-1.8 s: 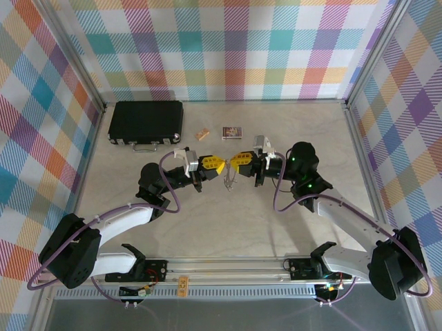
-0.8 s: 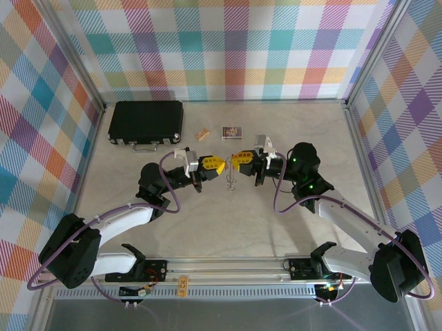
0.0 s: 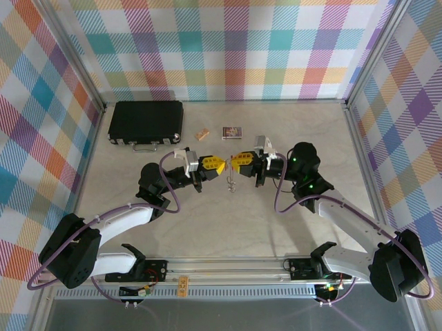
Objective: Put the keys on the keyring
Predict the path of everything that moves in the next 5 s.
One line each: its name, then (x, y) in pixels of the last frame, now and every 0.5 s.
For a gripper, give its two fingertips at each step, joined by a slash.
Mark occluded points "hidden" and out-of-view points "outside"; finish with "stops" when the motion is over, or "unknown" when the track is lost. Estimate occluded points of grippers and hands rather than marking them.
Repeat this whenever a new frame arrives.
small red key: (225, 164) (225, 164) (225, 164) (225, 164) (226, 166) (225, 169) (226, 172) stops
robot's left gripper: (223, 161)/(224, 162) (224, 161)/(224, 162) (224, 161)/(224, 162) (224, 162)/(224, 162) (224, 162)/(224, 162) (223, 166)/(223, 166) (224, 169)/(224, 169) stops
robot's right gripper: (232, 162)/(232, 161) (232, 161)/(232, 160) (232, 160)/(232, 159) (231, 161)/(231, 161) (233, 161)/(233, 161) (233, 168)/(233, 168) stops

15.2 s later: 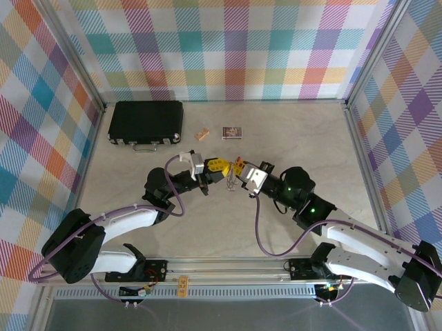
metal keyring with red handle: (233, 175) (230, 178) (231, 177) (238, 168) (241, 164) (235, 169) (235, 170) (238, 166) (235, 170) (231, 172) (231, 170)
robot's left gripper: (229, 164)/(229, 164) (227, 159)/(227, 160) (227, 159)/(227, 159) (226, 159)/(226, 159) (225, 155)/(225, 155) (232, 158)/(232, 158) (232, 156)/(232, 156) (231, 156)/(231, 156) (230, 156)/(230, 156) (227, 152)/(227, 152) (227, 153)/(227, 153)
robot's right gripper: (234, 165)/(234, 165) (234, 166)/(234, 166) (233, 167)/(233, 166) (238, 160)/(238, 159) (240, 156)/(240, 156) (237, 158)/(237, 158) (237, 158)/(237, 158) (237, 158)/(237, 158) (236, 159)/(236, 159) (233, 164)/(234, 164) (236, 160)/(236, 160)

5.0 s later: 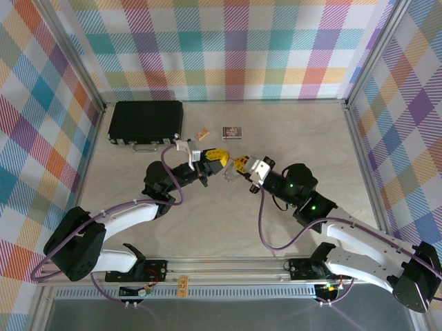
metal keyring with red handle: (231, 170) (231, 174) (232, 172) (232, 171) (232, 171) (231, 171) (233, 171) (235, 171) (233, 173) (238, 160) (234, 170)
robot's left gripper: (227, 153)/(227, 153) (229, 157)/(229, 158) (229, 157)/(229, 157) (228, 156)/(228, 156) (227, 155)/(227, 156) (227, 155)/(227, 155) (229, 155)/(229, 155) (231, 154)/(232, 155) (218, 142)/(221, 148) (224, 144)/(225, 150) (227, 145)/(227, 151)
robot's right gripper: (235, 160)/(236, 160) (235, 159)/(235, 159) (233, 160)/(234, 160) (233, 161)/(233, 161) (233, 162)/(233, 161) (233, 162)/(233, 162) (234, 161)/(235, 160) (236, 159)/(236, 159) (236, 161)/(236, 161) (238, 151)/(238, 151) (236, 155)/(236, 155)

